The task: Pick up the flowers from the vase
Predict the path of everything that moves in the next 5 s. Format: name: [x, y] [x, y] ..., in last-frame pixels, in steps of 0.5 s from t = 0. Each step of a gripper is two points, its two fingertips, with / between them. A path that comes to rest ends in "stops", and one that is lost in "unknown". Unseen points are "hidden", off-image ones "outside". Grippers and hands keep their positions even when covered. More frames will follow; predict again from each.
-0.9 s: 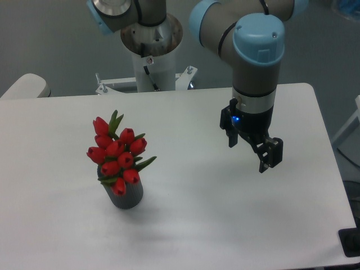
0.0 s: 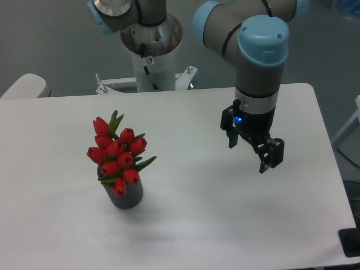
gripper: [263, 168]/[234, 146] [259, 170]/[229, 149] [252, 176]/[219, 155] [245, 181]/[212, 162] [214, 178]/[184, 156] [181, 167]/[153, 143] [152, 171]/[128, 144] [152, 170]/[130, 143] [142, 168]/[121, 141] [132, 171]/[111, 144] [123, 175]/[104, 147]

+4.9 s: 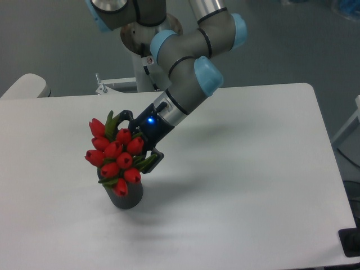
bouquet of red tulips: [117, 157] [114, 157] [110, 156] [111, 154] [116, 149] [119, 143] [123, 129] [131, 113] [152, 105] [196, 113] [238, 128]
gripper: [125, 175]/[105, 147] [122, 174]/[102, 146] [115, 171]/[104, 156] [118, 170]/[109, 158] [123, 165]/[112, 154] [125, 163]/[114, 151] [125, 149]/[113, 137] [132, 138]/[119, 126] [144, 118]/[129, 106] [193, 112]/[176, 102] [233, 151]/[219, 142]

